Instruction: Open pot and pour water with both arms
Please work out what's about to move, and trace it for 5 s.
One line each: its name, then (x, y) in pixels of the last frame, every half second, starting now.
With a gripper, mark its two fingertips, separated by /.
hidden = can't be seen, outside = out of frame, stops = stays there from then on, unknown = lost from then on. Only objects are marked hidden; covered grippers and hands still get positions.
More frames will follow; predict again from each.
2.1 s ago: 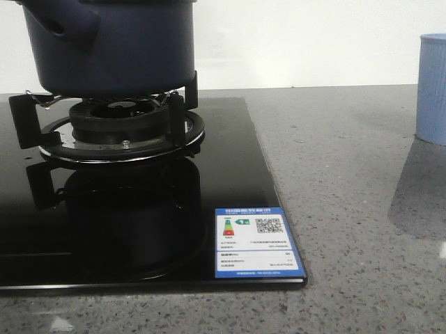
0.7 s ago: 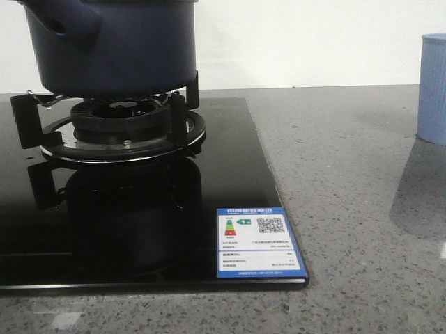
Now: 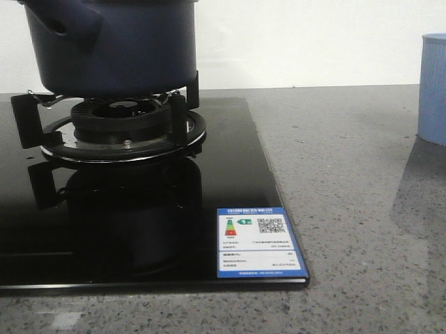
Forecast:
light blue ribbed cup: (435, 90) (435, 90) (408, 63) (381, 35) (354, 7) (283, 3) hidden hidden hidden hidden hidden

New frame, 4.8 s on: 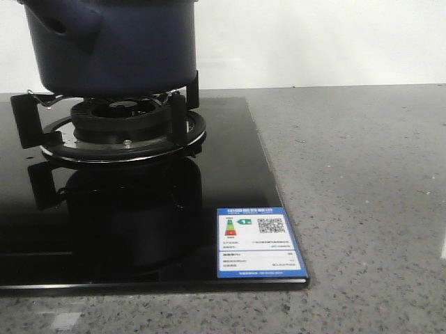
light blue ribbed cup: hidden hidden hidden hidden (433, 37) (426, 59) (419, 82) (416, 92) stops
right gripper: outside outside outside outside (427, 40)/(444, 35) (414, 70)/(440, 62) (400, 101)/(435, 90) (393, 108)/(439, 97) (406, 98)/(445, 90) outside outside

